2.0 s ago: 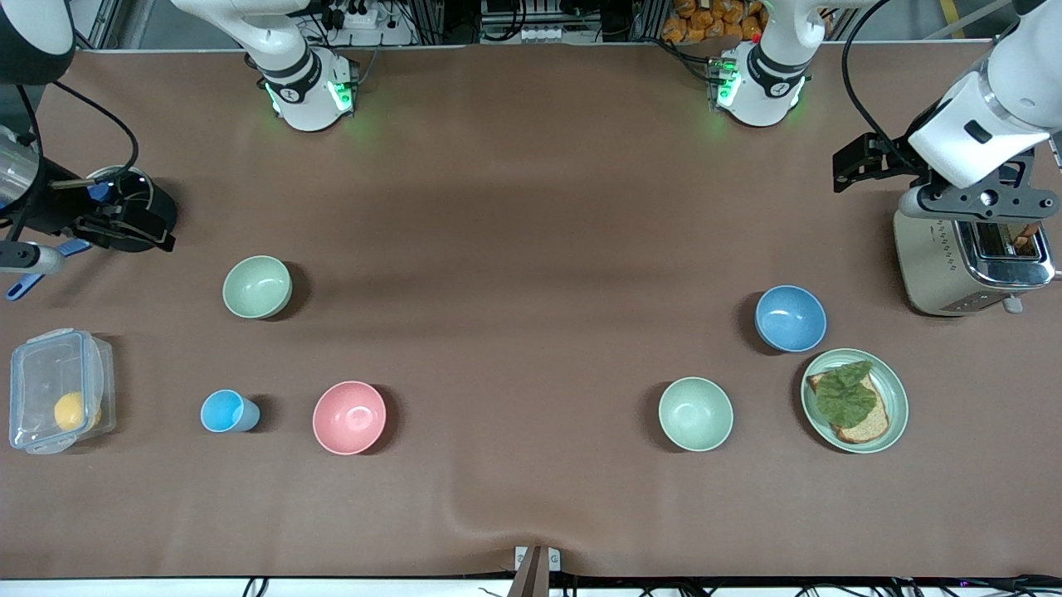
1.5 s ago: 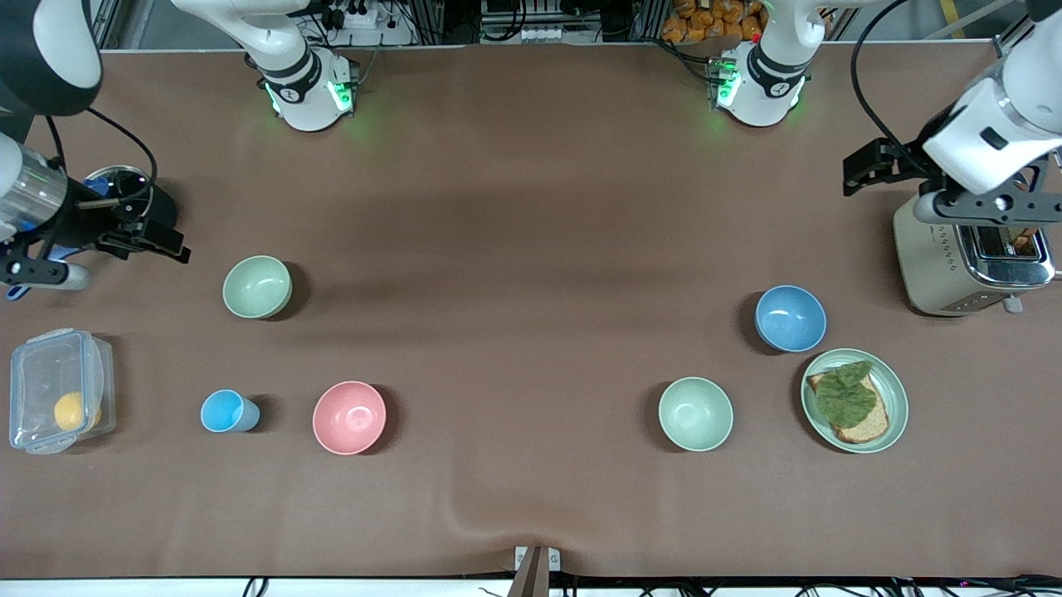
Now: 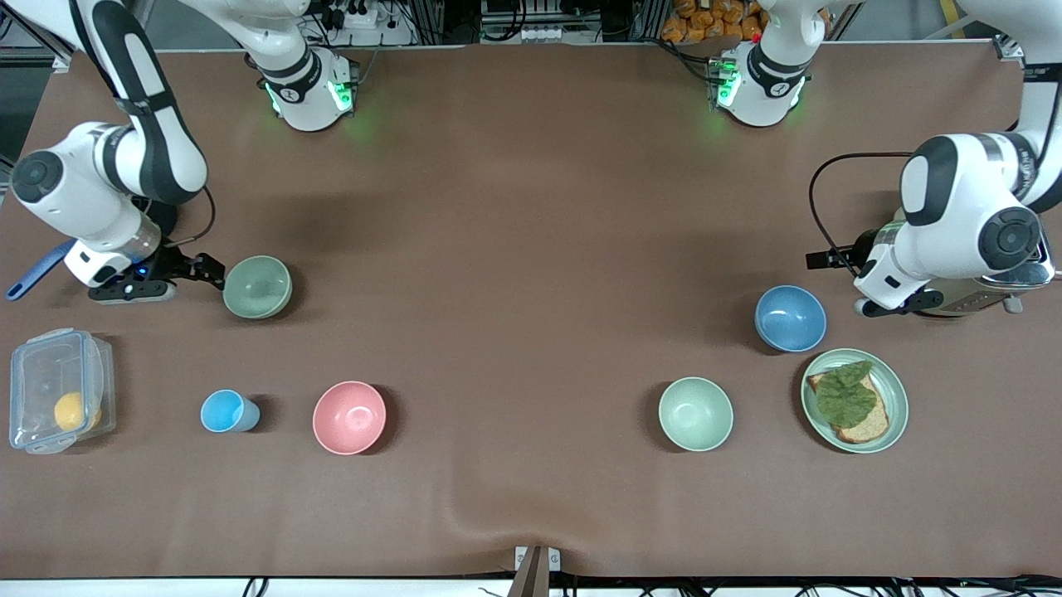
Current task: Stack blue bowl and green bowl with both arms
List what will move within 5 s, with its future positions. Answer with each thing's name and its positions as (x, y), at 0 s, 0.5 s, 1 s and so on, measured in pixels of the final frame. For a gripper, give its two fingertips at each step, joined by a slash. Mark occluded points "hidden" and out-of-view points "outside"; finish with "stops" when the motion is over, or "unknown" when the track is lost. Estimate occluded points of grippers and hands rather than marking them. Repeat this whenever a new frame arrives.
green bowl: (257, 287) (257, 287) (263, 292) (290, 302) (350, 308) (421, 296) (485, 272) (526, 252) stops
blue bowl: (790, 318) (790, 318) (790, 318) (787, 319) (790, 327) (793, 335) (785, 337) (767, 326) (753, 302) (692, 286) (628, 268)
robot's left gripper: (811, 262)/(857, 254) (806, 289)/(848, 280) (798, 318)/(838, 309) (800, 325)/(822, 320) (812, 327)/(814, 327) (827, 333)/(830, 332) (808, 335)/(811, 335) (792, 321)/(794, 320) (782, 293)/(785, 292) (729, 291)/(731, 290) (658, 264)/(660, 264)
robot's right gripper: (174, 290)/(219, 287) (196, 298)/(235, 295) (225, 301)/(240, 300) (259, 303)/(261, 303) (327, 303)/(329, 304) (400, 282)/(402, 283) (466, 260)/(467, 261) (500, 241)/(502, 242) (495, 240)/(508, 247) (483, 235)/(516, 258) (455, 251)/(481, 285)

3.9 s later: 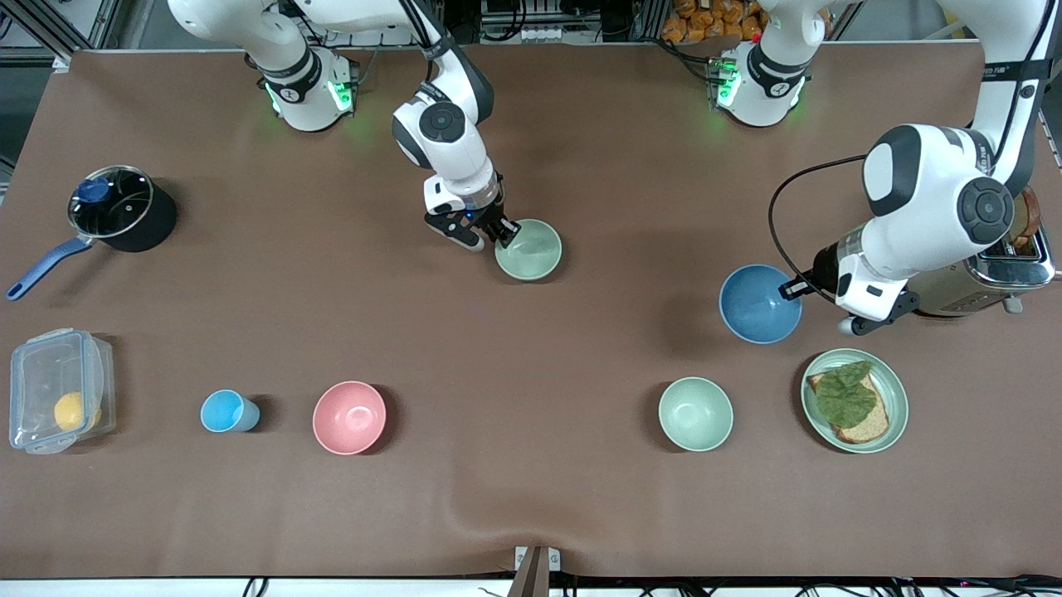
blue bowl: (760, 303) (699, 287) (638, 271) (555, 246) (540, 247) (529, 250) stops
robot's left gripper: (783, 294)/(786, 292) (739, 293)/(741, 292) (665, 267)/(668, 266) (579, 241)/(582, 241) (568, 245)/(571, 245) (559, 245)/(561, 245) (547, 238)/(557, 235) (536, 261)/(574, 249) (600, 307)/(648, 293) (716, 314)/(771, 300) (807, 279)/(867, 266)
robot's right gripper: (495, 240)/(507, 246) (485, 235)/(518, 256) (458, 250)/(485, 282) (458, 250)/(473, 288) (476, 259)/(483, 298) (486, 250)/(494, 289) (489, 246)/(497, 285) (491, 245)/(500, 284) (443, 256)/(458, 293) (363, 251)/(384, 289) (270, 249)/(301, 286)

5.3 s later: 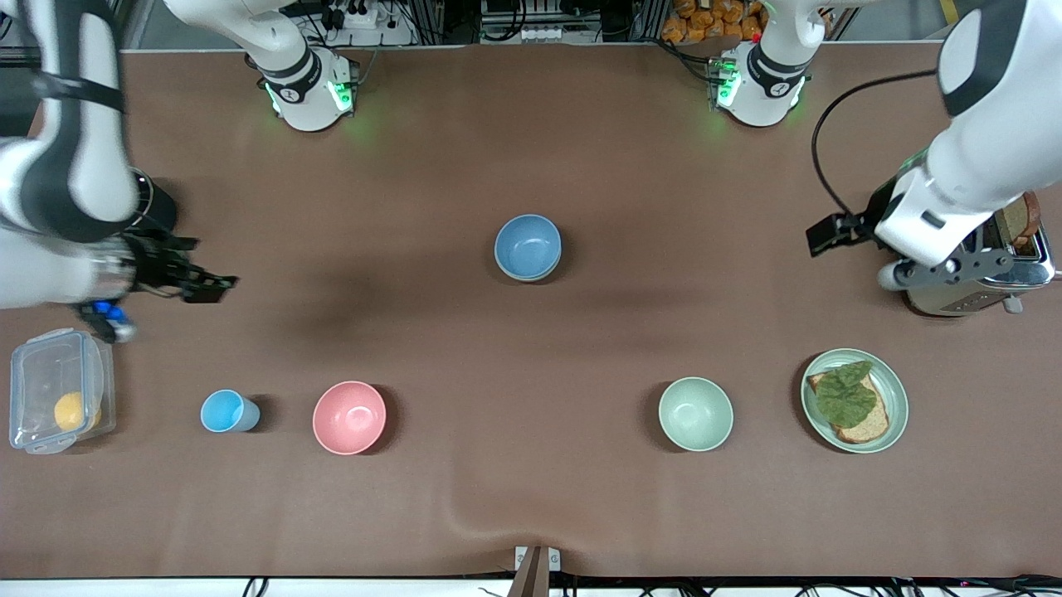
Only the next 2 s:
robot's left gripper: (814, 253)/(875, 244) (835, 222)/(899, 218) (858, 210)/(925, 213) (866, 197)/(934, 200) (874, 196)/(944, 199)
robot's right gripper: (199, 245)/(235, 280) (111, 234)/(155, 259) (70, 197)/(120, 219) (52, 195)/(107, 215) (47, 194)/(106, 207)

